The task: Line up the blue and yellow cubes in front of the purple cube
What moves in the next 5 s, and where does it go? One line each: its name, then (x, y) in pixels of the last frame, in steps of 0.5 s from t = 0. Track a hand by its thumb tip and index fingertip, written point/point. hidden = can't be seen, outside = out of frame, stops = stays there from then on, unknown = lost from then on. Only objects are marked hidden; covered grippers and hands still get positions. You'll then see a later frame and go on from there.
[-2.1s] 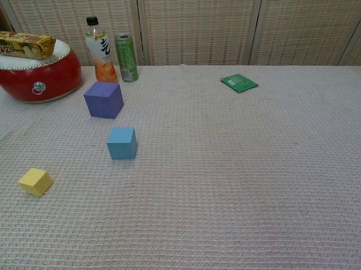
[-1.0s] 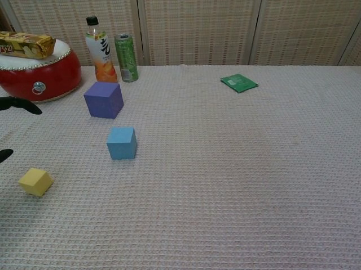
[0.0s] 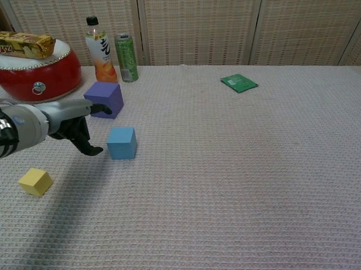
light blue cube: (122, 143) (122, 143) (123, 143) (110, 133) (92, 115) (94, 111) (94, 116) (96, 118) stops
left robot hand: (103, 149)/(111, 113) (113, 152)/(120, 122) (120, 149)/(124, 129) (107, 137)/(112, 119) (89, 119)/(95, 102) (90, 115)/(97, 99) (91, 118)/(98, 102) (92, 120)/(100, 104) (95, 120)/(105, 102) (90, 130)/(103, 112) (78, 150)/(93, 130)

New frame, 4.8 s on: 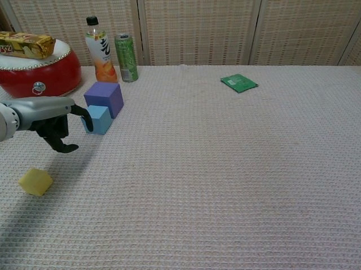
small yellow cube: (36, 182) (36, 182) (36, 182) (36, 182) (36, 182) (36, 182) (36, 182) (36, 182) (36, 181) (46, 164) (67, 140)
left robot hand: (78, 146)/(91, 130) (78, 155)/(95, 128) (83, 156)/(101, 126) (81, 149)/(96, 122) (81, 150)/(96, 124) (75, 153)/(95, 125) (44, 194)/(68, 167) (32, 196)/(55, 170) (31, 190)/(47, 172) (43, 171)/(55, 155) (65, 145)/(74, 131)

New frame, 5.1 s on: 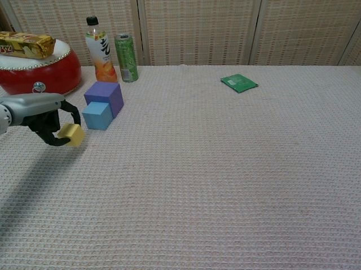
small yellow cube: (71, 135) (86, 130) (89, 133) (90, 134) stops
left robot hand: (70, 140)/(78, 126) (85, 134)/(92, 121) (88, 137)/(95, 123) (87, 137)/(96, 123) (87, 134)/(99, 120) (81, 159)/(97, 144) (79, 160)/(95, 144) (81, 158)/(96, 141) (84, 160)/(100, 142) (83, 160)/(100, 140) (71, 165)/(89, 145)

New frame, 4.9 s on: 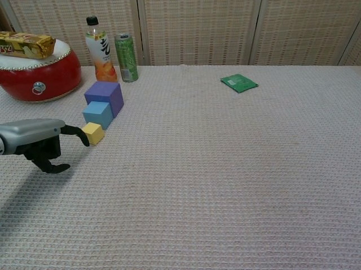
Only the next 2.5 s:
left robot hand: (70, 165)/(88, 146) (77, 164)/(95, 144) (79, 163)/(97, 143) (79, 161)/(96, 141) (80, 158)/(95, 140) (83, 160)/(98, 142)

